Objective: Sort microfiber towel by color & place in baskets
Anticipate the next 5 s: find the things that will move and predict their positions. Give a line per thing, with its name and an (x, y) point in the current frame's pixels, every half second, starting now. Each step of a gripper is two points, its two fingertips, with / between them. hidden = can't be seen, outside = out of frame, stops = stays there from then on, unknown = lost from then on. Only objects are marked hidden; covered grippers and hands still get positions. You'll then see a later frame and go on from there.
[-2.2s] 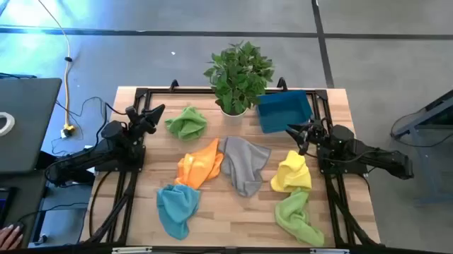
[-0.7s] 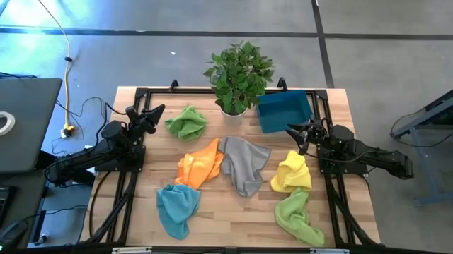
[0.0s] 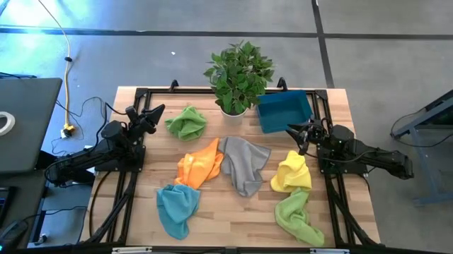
robot's left gripper: (165, 106)/(165, 106) (165, 106)/(165, 106) (165, 105)/(165, 106) (165, 106)/(165, 106) (164, 105)/(165, 105) (163, 104)/(163, 104) (150, 102)/(149, 103) (153, 95)/(153, 97) (186, 91)/(186, 93) (216, 111)/(216, 113) (221, 134)/(221, 135)
robot's right gripper: (285, 130)/(287, 125) (285, 130)/(287, 125) (285, 130)/(287, 125) (285, 130)/(287, 125) (285, 130)/(287, 125) (285, 130)/(287, 125) (286, 128)/(288, 123) (290, 122)/(291, 118) (309, 109)/(308, 105) (312, 102)/(313, 98) (287, 100)/(290, 96)

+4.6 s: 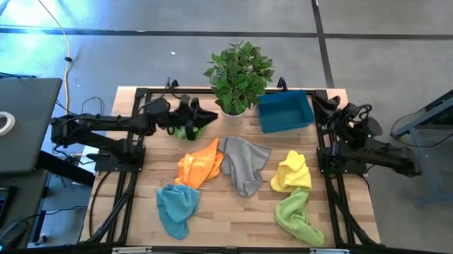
orange towel: (200, 165) (200, 165) (200, 165) (200, 165) (200, 165) (197, 165) (179, 169) (165, 173) stops
blue towel: (177, 208) (177, 208) (177, 208) (177, 208) (177, 208) (176, 209) (170, 216) (166, 221) stops
yellow towel: (292, 174) (292, 174) (292, 174) (292, 174) (292, 174) (292, 174) (292, 174) (292, 174) (294, 173) (300, 170) (306, 168)
robot's left gripper: (219, 116)/(219, 117) (220, 139)/(220, 141) (218, 151)/(218, 154) (214, 161)/(215, 163) (210, 171)/(210, 173) (198, 168)/(199, 170) (174, 176)/(175, 178) (154, 175)/(154, 177) (172, 176)/(173, 179) (180, 190)/(182, 192) (176, 215)/(177, 218)
robot's right gripper: (309, 100)/(311, 95) (281, 103)/(284, 99) (265, 115)/(268, 111) (264, 127)/(267, 123) (266, 145)/(269, 140) (266, 163)/(270, 159) (268, 167)/(271, 163) (273, 172)/(276, 168) (285, 179)/(289, 176) (297, 170)/(299, 165) (312, 169)/(313, 164)

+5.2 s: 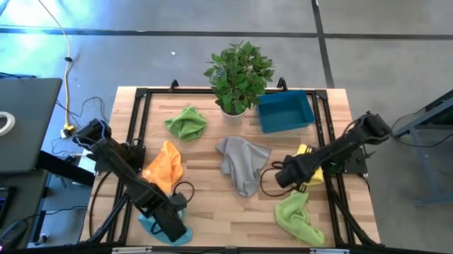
blue towel: (166, 222) (165, 219) (150, 217) stops
light green towel: (297, 219) (297, 219) (297, 219) (304, 214) (312, 205) stops
robot's left gripper: (173, 224)/(175, 226) (161, 217)/(162, 219) (147, 215)/(149, 217) (169, 217)/(171, 219) (211, 192)/(212, 195) (227, 181)/(228, 184) (224, 194)/(225, 197) (221, 197)/(222, 200) stops
robot's right gripper: (306, 173)/(308, 167) (282, 193)/(283, 187) (284, 213)/(285, 207) (302, 200)/(303, 195) (308, 191)/(309, 185) (263, 184)/(264, 178) (252, 186)/(252, 179) (246, 188)/(245, 180) (250, 191)/(250, 186) (252, 191)/(252, 190) (256, 191)/(256, 190)

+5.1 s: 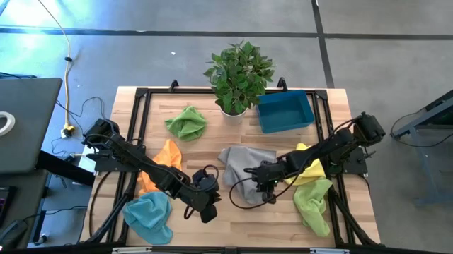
robot's left gripper: (220, 197)/(221, 200) (220, 197)/(221, 200) (220, 197)/(221, 200) (220, 197)/(221, 200) (220, 197)/(221, 200) (220, 197)/(221, 200) (229, 188)/(229, 192) (246, 175)/(247, 183) (254, 180)/(254, 188) (255, 180)/(254, 188) (244, 186)/(244, 194)
robot's right gripper: (258, 192)/(258, 189) (258, 192)/(258, 187) (259, 203)/(258, 198) (262, 209)/(260, 204) (263, 210)/(261, 205) (263, 207)/(263, 207) (264, 195)/(264, 195) (263, 188)/(263, 188) (265, 177)/(265, 177) (265, 175)/(265, 175) (263, 173)/(263, 173)

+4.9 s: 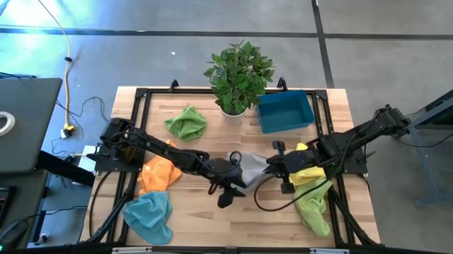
gray towel: (248, 169) (247, 169) (245, 169) (243, 169) (242, 170) (239, 169) (235, 164) (232, 154) (235, 139) (238, 138) (236, 154)
robot's left gripper: (246, 188)/(245, 196) (236, 187)/(236, 194) (230, 185)/(230, 193) (229, 181)/(229, 186) (227, 182)/(227, 183) (217, 183)/(217, 183) (209, 155)/(209, 155) (203, 142)/(203, 142) (199, 127)/(199, 127) (203, 142)/(203, 142) (207, 188)/(207, 188)
robot's right gripper: (264, 173)/(264, 173) (261, 173)/(261, 173) (258, 170)/(258, 170) (258, 168)/(258, 168) (258, 168)/(258, 168) (259, 168)/(259, 168) (252, 154)/(252, 154) (255, 142)/(255, 142) (258, 124)/(258, 124) (264, 137)/(264, 137) (268, 176)/(268, 176)

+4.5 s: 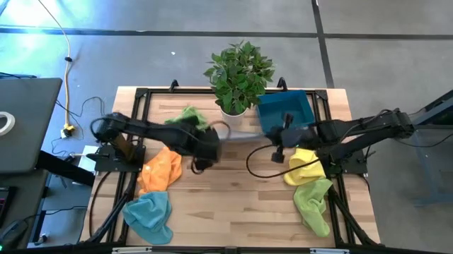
gray towel: (238, 138) (236, 154) (234, 170) (233, 168) (232, 164) stops
robot's left gripper: (203, 142)/(203, 142) (207, 188)/(207, 188) (210, 190)/(210, 190) (211, 167)/(211, 167) (210, 156)/(210, 156) (212, 156)/(212, 156) (208, 151)/(209, 156) (200, 148)/(201, 154) (191, 149)/(191, 155) (201, 161)/(202, 166) (207, 164)/(208, 169)
robot's right gripper: (264, 137)/(264, 137) (268, 176)/(268, 176) (264, 179)/(264, 179) (260, 161)/(260, 161) (258, 151)/(258, 151) (258, 153)/(258, 153) (259, 159)/(261, 153) (261, 158)/(264, 153) (269, 165)/(273, 161) (261, 162)/(265, 158) (263, 169)/(268, 166)

